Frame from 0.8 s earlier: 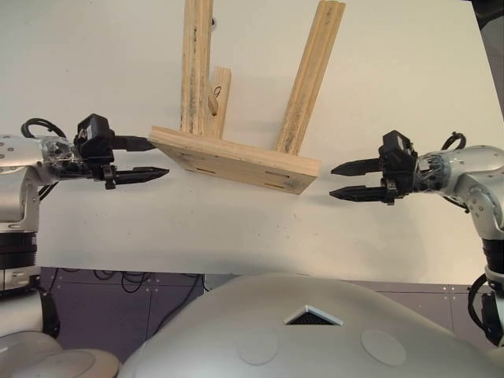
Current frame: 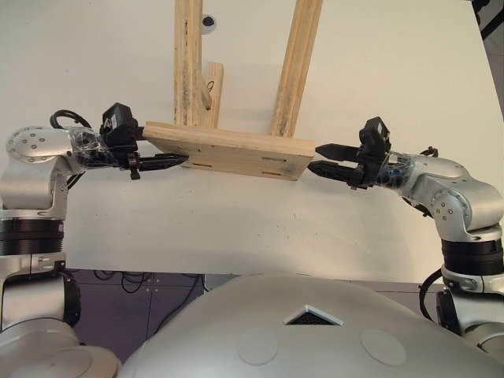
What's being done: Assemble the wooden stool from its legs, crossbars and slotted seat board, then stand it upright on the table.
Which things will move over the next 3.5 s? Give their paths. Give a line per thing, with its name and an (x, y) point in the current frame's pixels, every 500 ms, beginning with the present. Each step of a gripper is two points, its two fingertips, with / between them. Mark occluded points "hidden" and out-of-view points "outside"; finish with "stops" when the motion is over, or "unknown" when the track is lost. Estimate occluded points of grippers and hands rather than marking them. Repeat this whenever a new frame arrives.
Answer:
wooden stool: (235, 107) (248, 100) (255, 89) (261, 57) (258, 14) (260, 9) stops
left gripper: (175, 135)/(189, 158) (191, 141)/(203, 159) (189, 129)/(200, 146) (174, 69)/(178, 78) (164, 0)/(157, 0) outside outside (165, 72)/(172, 70)
right gripper: (315, 149)/(307, 166) (322, 130)/(317, 146) (328, 120)/(322, 135) (343, 74)/(337, 79) (346, 8)/(345, 0) outside outside (404, 88)/(390, 83)

